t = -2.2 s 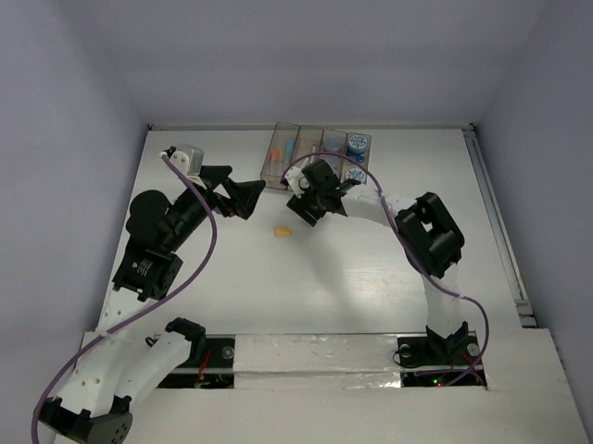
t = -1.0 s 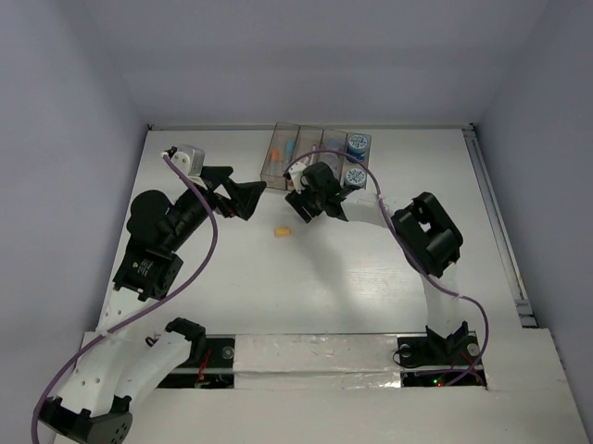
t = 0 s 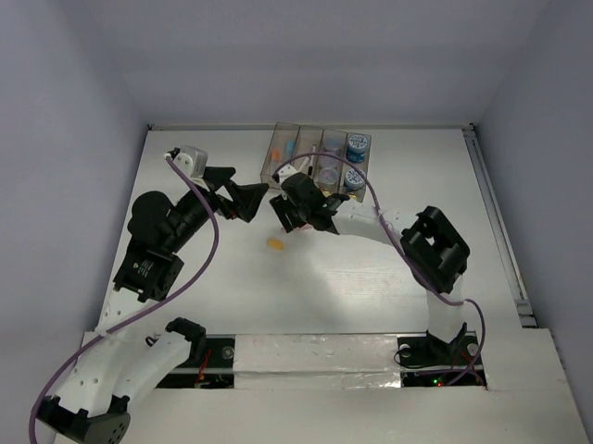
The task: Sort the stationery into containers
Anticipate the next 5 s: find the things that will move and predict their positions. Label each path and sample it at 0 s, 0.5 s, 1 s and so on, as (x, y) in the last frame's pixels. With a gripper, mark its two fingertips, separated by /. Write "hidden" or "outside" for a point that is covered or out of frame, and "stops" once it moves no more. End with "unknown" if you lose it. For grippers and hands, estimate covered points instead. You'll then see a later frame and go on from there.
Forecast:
orange highlighter body: (297, 228) (298, 227) (302, 228) (312, 228) (311, 208) (298, 204) (290, 206) (288, 208) (286, 206) (289, 209) (295, 215)
robot's left gripper: (235, 168)/(267, 183) (235, 168)/(267, 183) (234, 168)/(266, 182) (239, 169)/(270, 184) (252, 203)/(274, 221) (280, 226)/(292, 233) (291, 223)/(301, 227) (296, 222)/(301, 224) (286, 219)/(289, 220) (292, 228)/(295, 230) (297, 234)/(300, 236)
robot's right gripper: (285, 220)/(301, 210) (292, 228)/(302, 212) (291, 225)/(293, 220) (305, 229)/(309, 225) (300, 194)/(305, 191) (290, 190)/(295, 188) (280, 197)/(286, 194) (283, 198)/(289, 195) (280, 197)/(298, 190) (297, 206)/(320, 193) (281, 237)/(291, 218)

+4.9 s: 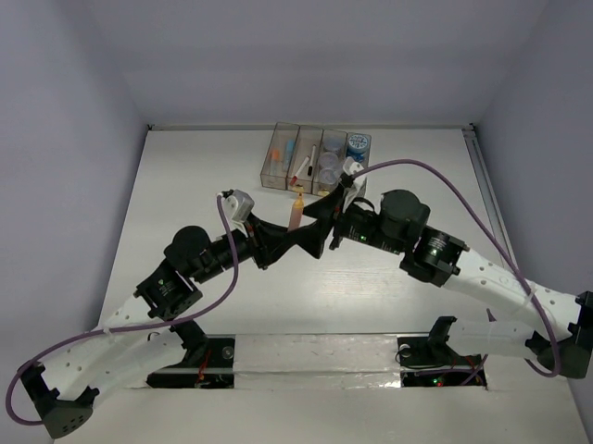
orange highlighter body: (296, 215) (292, 219) (288, 223) (287, 227) (287, 230) (286, 227) (273, 215) (257, 201) stops
robot's left gripper: (296, 232)/(298, 235) (298, 237)/(300, 240) (296, 238)/(298, 241) (296, 242)/(298, 245) (292, 240)/(297, 248) (297, 239)/(299, 241) (282, 226)/(285, 229) (259, 209)/(263, 211) (260, 214)/(264, 216) stops
robot's right gripper: (284, 234)/(298, 212) (277, 239)/(284, 221) (275, 238)/(284, 215) (277, 227)/(282, 216) (276, 227)/(277, 223) (276, 225)/(278, 221) (292, 228)/(299, 211) (280, 248)/(292, 238) (266, 263)/(285, 256) (258, 250)/(279, 245) (262, 245)/(279, 239)

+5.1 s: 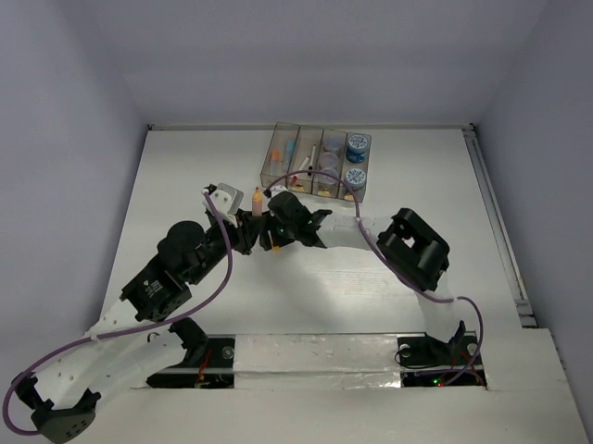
orange highlighter body: (257, 204) (256, 204) (257, 205) (260, 206) (266, 211) (268, 212) (270, 212) (270, 212) (269, 214) (265, 216) (264, 222)
orange highlighter cap: (274, 244) (276, 245) hidden hidden hidden (281, 185) (273, 188) (270, 195) (269, 201) (266, 205) (265, 211)
robot's left gripper: (260, 214)/(264, 216) (259, 213)/(262, 215) (258, 213)/(262, 215) (263, 217)/(266, 219) (269, 221)/(272, 223) (271, 221)/(274, 223) (272, 222)/(275, 224) (271, 222)/(275, 224) (270, 222)/(274, 224) (267, 226)/(270, 229) (265, 227)/(268, 230)
robot's right gripper: (261, 243)/(279, 237) (265, 244)/(279, 236) (268, 242)/(274, 238) (283, 216)/(290, 213) (292, 172)/(299, 171) (279, 168)/(285, 166) (269, 171)/(275, 169) (266, 176)/(272, 174) (265, 187)/(270, 184) (261, 195)/(267, 193) (258, 198)/(265, 196)

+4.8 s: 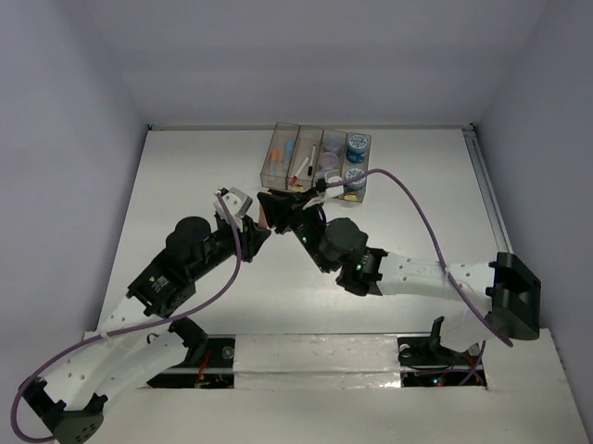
orange highlighter body: (263, 217) (265, 229) (262, 237) (271, 224) (284, 196) (293, 144) (284, 124) (280, 165) stops
orange highlighter cap: (264, 205) (266, 219) (263, 227) (273, 213) (287, 183) (294, 131) (285, 111) hidden hidden (281, 158) (281, 158)
robot's left gripper: (265, 226)/(268, 228) (265, 237)/(268, 240) (263, 246)/(266, 248) (270, 243)/(273, 244) (285, 214)/(288, 216) (293, 161)/(296, 163) (287, 136)/(290, 137) (284, 150)/(287, 151) (279, 151)/(282, 152) (272, 147)/(286, 149) (262, 113)/(296, 116)
robot's right gripper: (256, 195)/(264, 193) (260, 210)/(266, 208) (258, 218)/(264, 216) (265, 212)/(270, 211) (296, 215)/(307, 213) (338, 233)/(356, 228) (337, 256)/(356, 250) (341, 258)/(360, 252) (341, 259)/(359, 253) (340, 260)/(358, 253) (348, 255)/(374, 248)

